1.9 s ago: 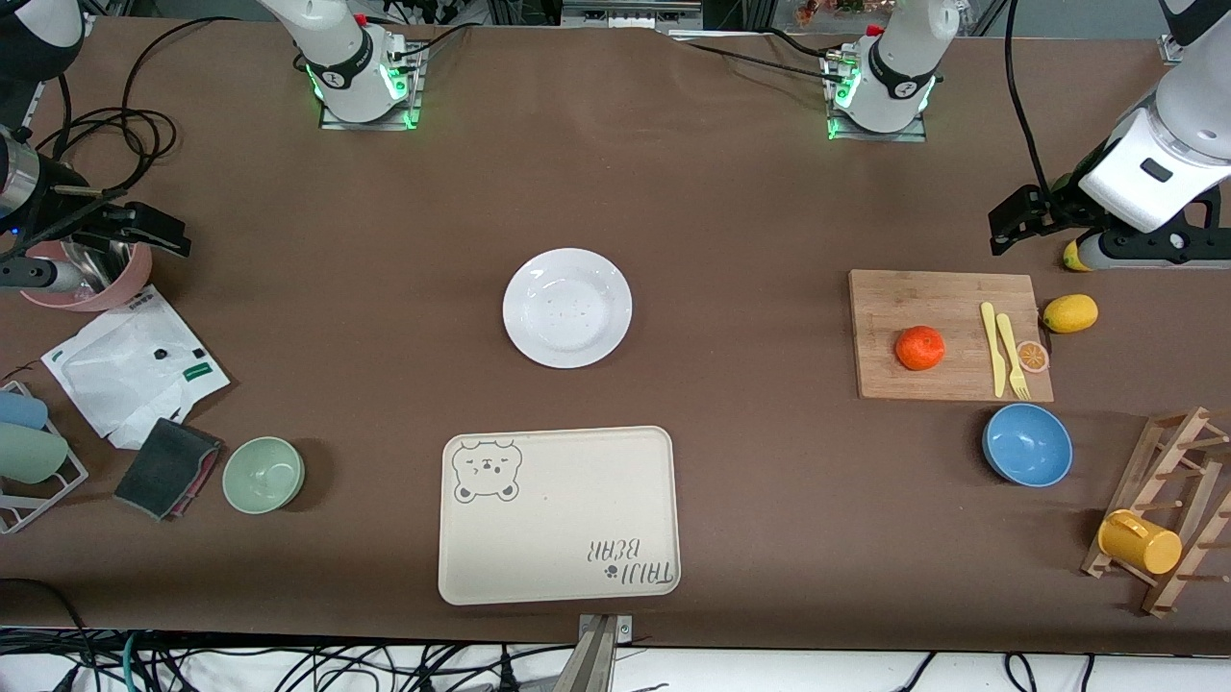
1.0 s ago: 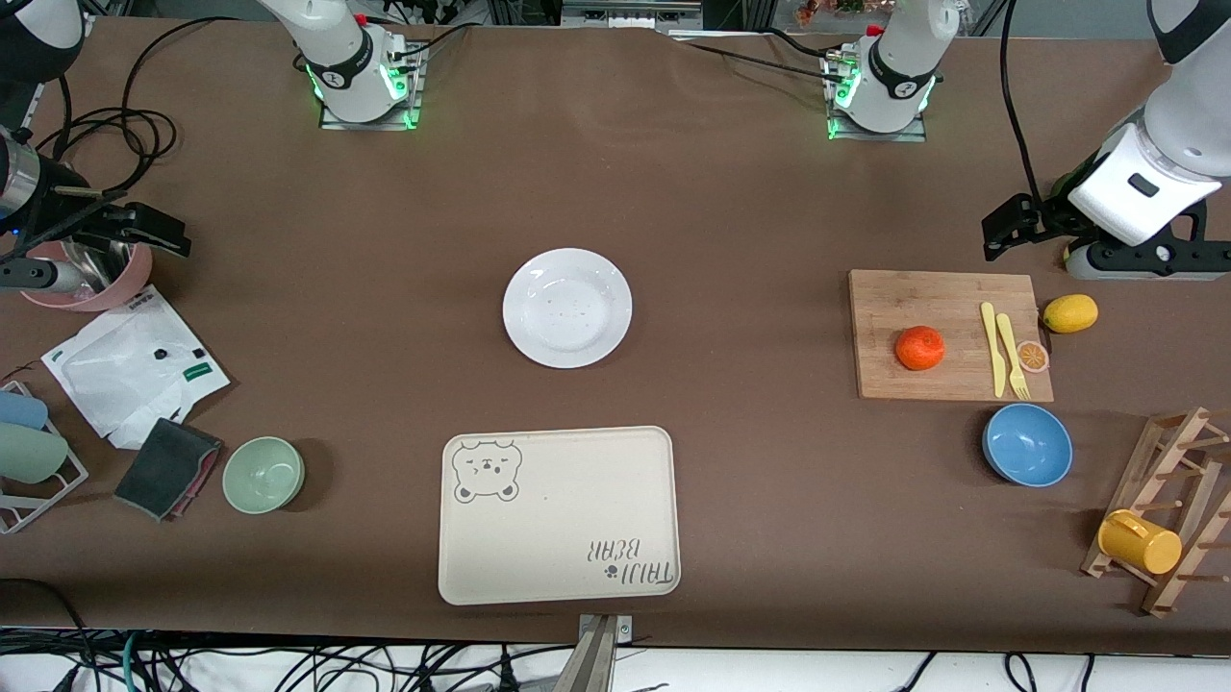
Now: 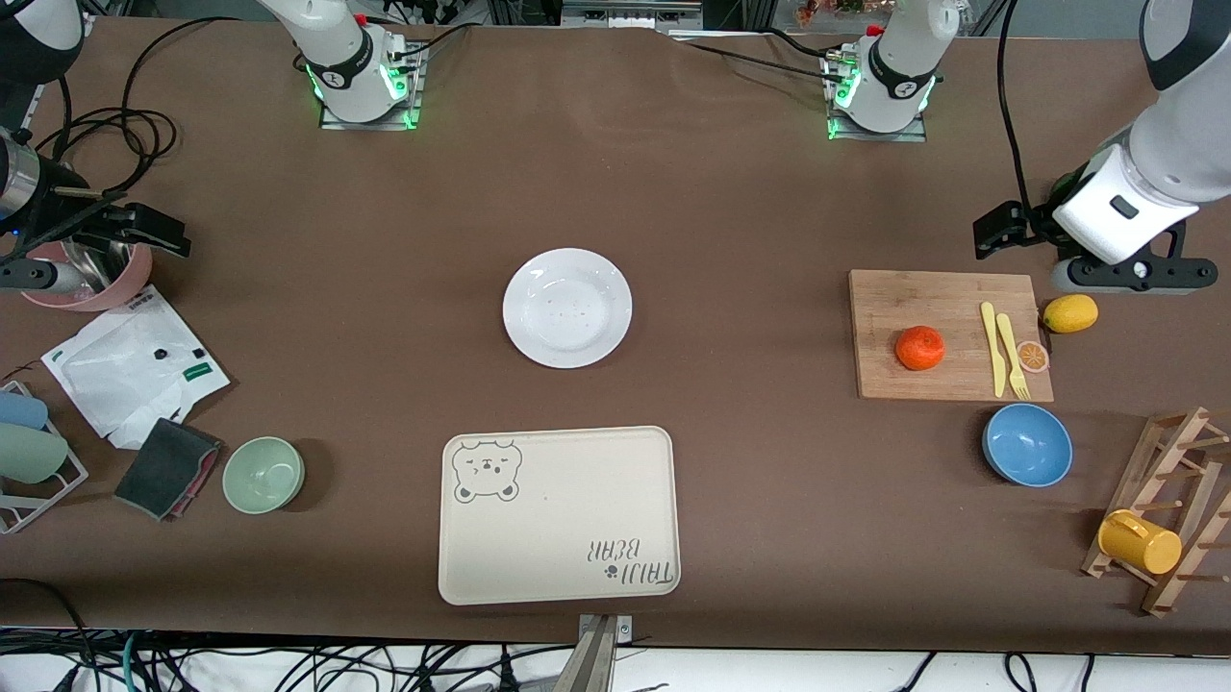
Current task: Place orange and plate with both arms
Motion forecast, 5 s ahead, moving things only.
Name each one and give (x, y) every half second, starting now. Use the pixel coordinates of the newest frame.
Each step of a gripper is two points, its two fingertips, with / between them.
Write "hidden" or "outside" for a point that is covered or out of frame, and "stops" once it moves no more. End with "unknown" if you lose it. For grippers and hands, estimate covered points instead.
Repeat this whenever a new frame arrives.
orange: (919, 348) (919, 348) (919, 348) (919, 348) (919, 348) (918, 350) (897, 364) (810, 350) (707, 330) (616, 303) (595, 301)
robot's left gripper: (980, 253)/(1056, 255) (971, 340)/(1043, 342) (958, 366)/(1022, 367) (916, 359)/(970, 360) (893, 347)/(943, 345) (896, 348)/(935, 346) (879, 364)/(920, 360) (793, 357)/(831, 343) (673, 343)/(706, 320) (593, 305)/(623, 281) (577, 307)/(606, 284)

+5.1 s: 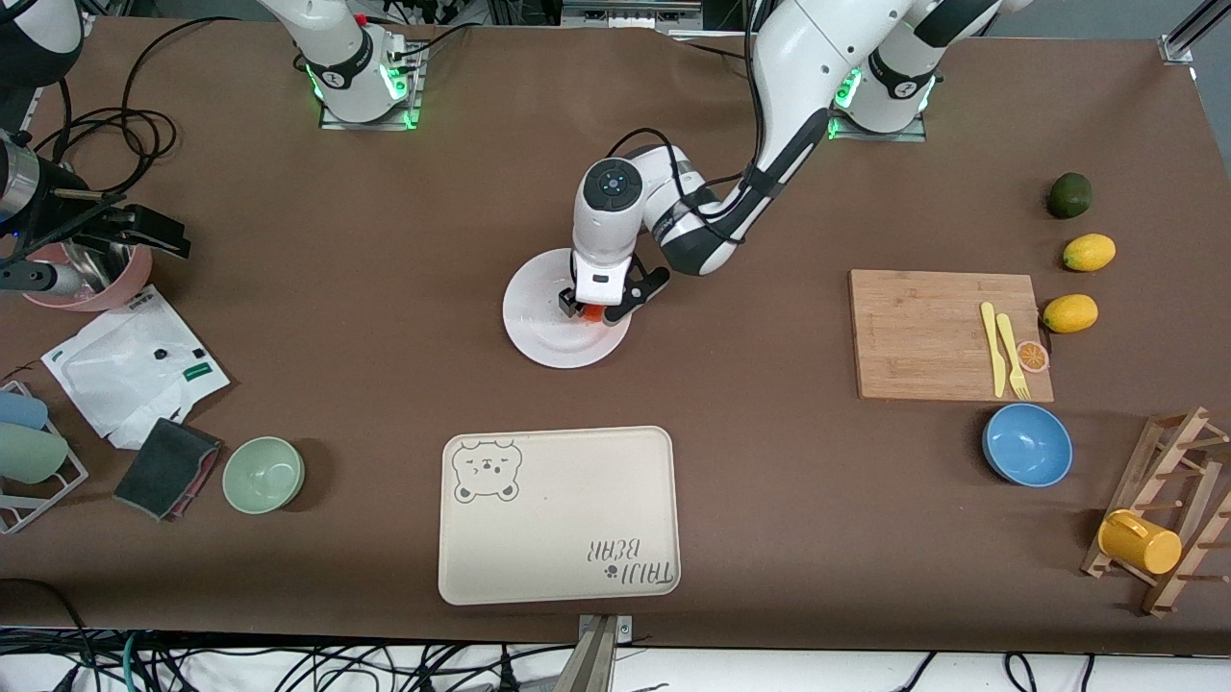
robot's left gripper: (576, 309)/(608, 285) (566, 321)/(604, 292) (633, 326)/(681, 298) (739, 332)/(798, 317) (845, 344)/(914, 340) (931, 297)/(1008, 298) (1030, 273)/(1109, 284) (1024, 257)/(1100, 267) stops
robot's right gripper: (111, 246)/(183, 251) (112, 246)/(183, 251) (137, 260)/(207, 261) (345, 330)/(398, 322) (455, 353)/(499, 351) (475, 316)/(509, 312) (475, 307)/(506, 301) (484, 304)/(515, 297) (503, 307)/(531, 300) (520, 312)/(524, 310) (523, 316)/(525, 315)

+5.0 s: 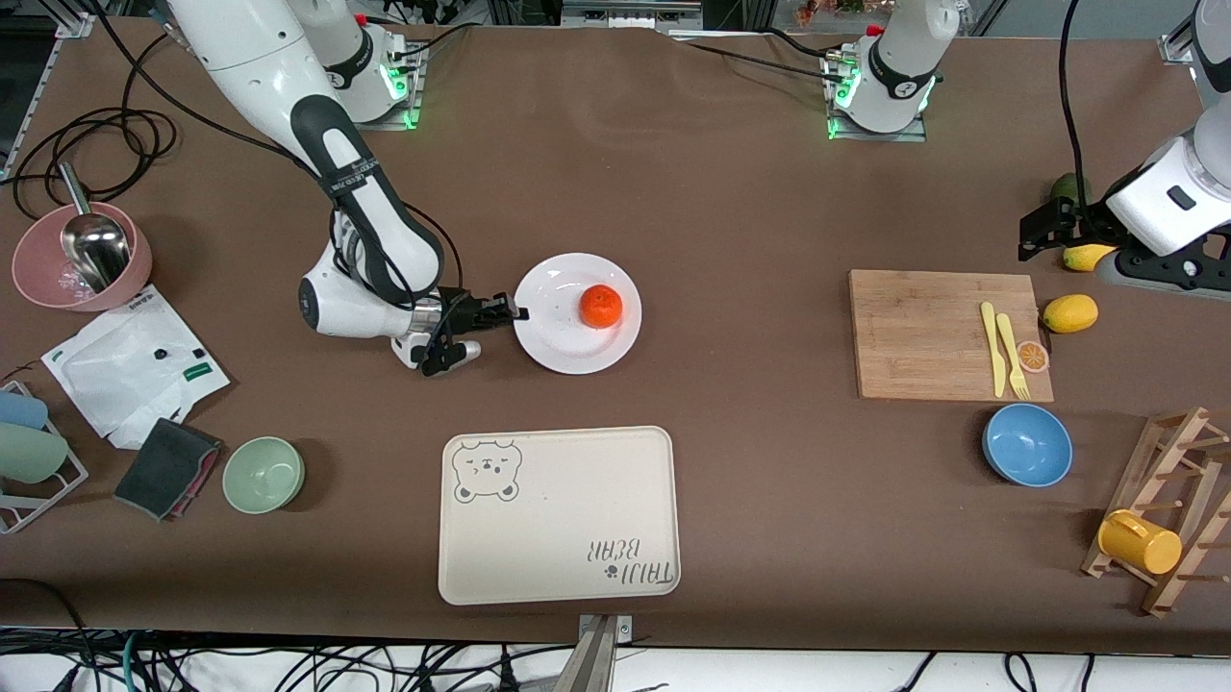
orange: (600, 306) (593, 337) (574, 365) (556, 401) (547, 464) (537, 494) (540, 497) stops
white plate: (577, 313) (566, 339) (546, 367) (528, 402) (518, 462) (510, 490) (513, 492) (516, 493) stops
robot's right gripper: (523, 316)/(525, 315) (513, 334)/(514, 333) (504, 350)/(506, 349) (467, 387)/(468, 386) (462, 446)/(463, 445) (459, 467)/(460, 467) (464, 467)/(465, 467) (467, 468)/(469, 468) (466, 476)/(476, 475) (451, 483)/(471, 478) (434, 486)/(463, 472)

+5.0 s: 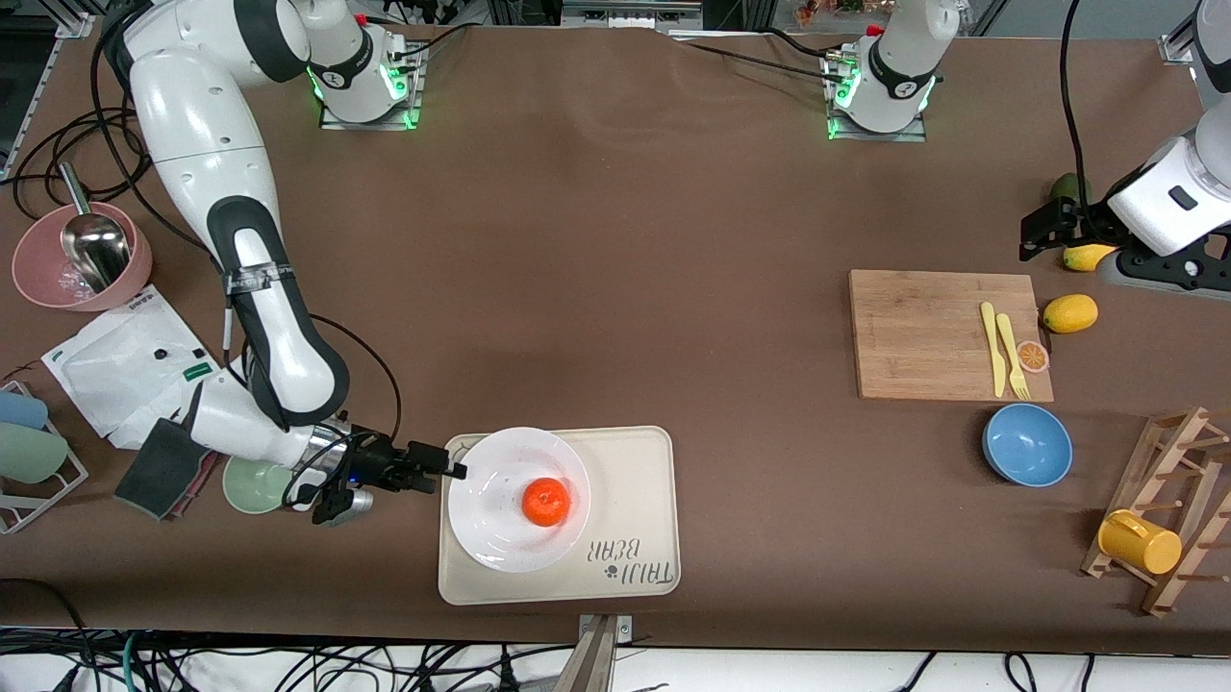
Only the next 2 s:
robot's right gripper: (434, 486)/(463, 472) (396, 459)/(432, 435) (329, 395)/(381, 377) (294, 342)/(357, 333) (253, 282)/(318, 275)

